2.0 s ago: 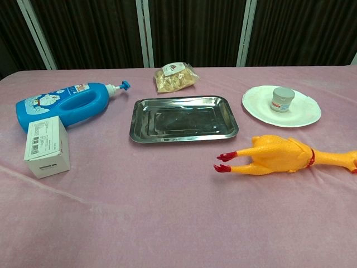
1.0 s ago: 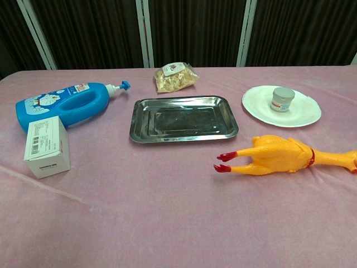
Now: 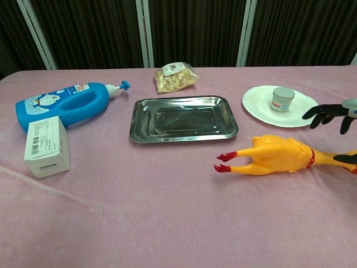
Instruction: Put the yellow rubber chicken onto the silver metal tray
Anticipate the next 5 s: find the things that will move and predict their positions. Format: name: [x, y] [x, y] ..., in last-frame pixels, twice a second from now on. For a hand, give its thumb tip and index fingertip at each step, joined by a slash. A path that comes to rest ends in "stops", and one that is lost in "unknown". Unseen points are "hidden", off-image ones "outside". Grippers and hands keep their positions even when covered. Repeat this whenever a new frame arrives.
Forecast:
yellow rubber chicken: [296, 156] [296, 156] [296, 157] [290, 151] [286, 143] [275, 122] [248, 110] [232, 111] [227, 105] [226, 97] [230, 93]
left robot hand: outside outside outside outside outside [20, 128]/[52, 48] [115, 120]/[144, 35] [182, 124]/[203, 48] [209, 121]/[221, 68] [214, 97]/[215, 63] [203, 121]/[217, 31]
right robot hand: [334, 158]/[303, 118] [329, 166]/[301, 133] [324, 171]/[312, 151] [316, 165]/[310, 145] [319, 157]/[312, 135] [310, 141]/[302, 112] [283, 130]/[275, 100] [267, 131]/[259, 100] [259, 128]/[254, 97] [258, 127]/[258, 96] [262, 121]/[264, 94]

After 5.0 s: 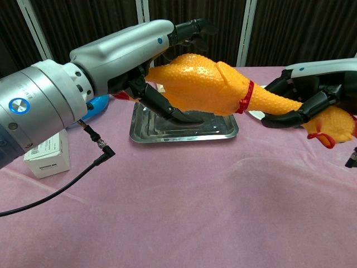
yellow rubber chicken: [230, 93] [237, 88] [240, 88] [243, 92] [251, 95] [248, 89] [203, 85] [180, 100] [179, 100] [176, 110] [176, 114]
left robot hand: [203, 121]/[217, 31] [201, 114]/[213, 41] [210, 88]/[210, 53] [211, 93]/[211, 57] [196, 111]/[207, 21] [154, 97]/[167, 4] [59, 83]/[74, 4] [36, 97]/[50, 13] [41, 106]/[54, 37] [41, 109]/[53, 39] [36, 105]/[45, 32]
right robot hand: [262, 121]/[264, 94] [266, 117]/[269, 90] [271, 116]/[273, 89] [273, 119]/[274, 92] [281, 125]/[282, 97] [277, 116]/[279, 91] [229, 107]/[233, 88] [203, 114]/[204, 97] [199, 112]/[200, 96] [198, 120]/[193, 104] [197, 118]/[191, 88]

